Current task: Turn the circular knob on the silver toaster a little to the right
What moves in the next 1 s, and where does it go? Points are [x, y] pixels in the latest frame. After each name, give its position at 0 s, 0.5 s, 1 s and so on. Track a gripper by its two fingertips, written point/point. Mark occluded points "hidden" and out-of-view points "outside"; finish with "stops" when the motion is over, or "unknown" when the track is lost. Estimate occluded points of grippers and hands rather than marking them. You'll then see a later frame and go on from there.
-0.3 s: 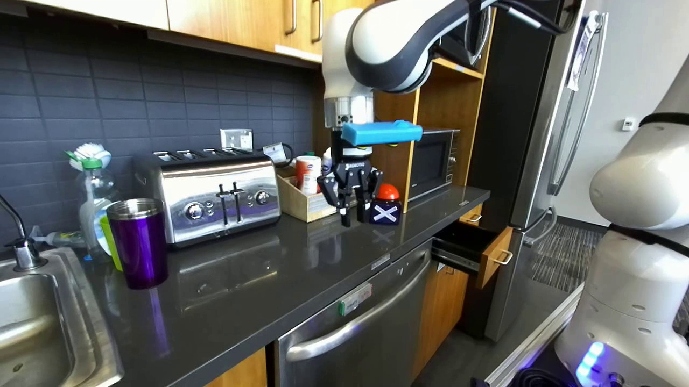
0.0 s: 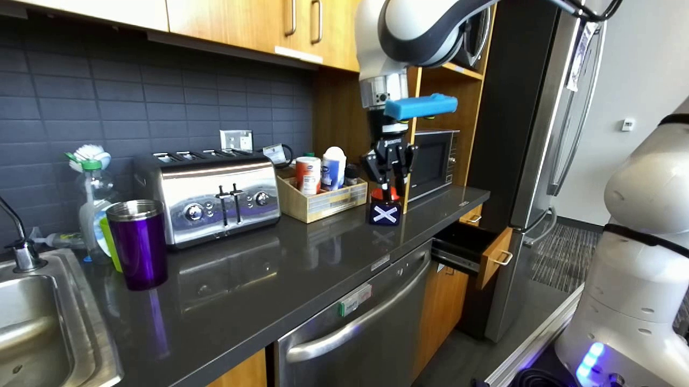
gripper: [398, 197]/[386, 201] [437, 190]/[427, 194] [453, 189]/[438, 196]

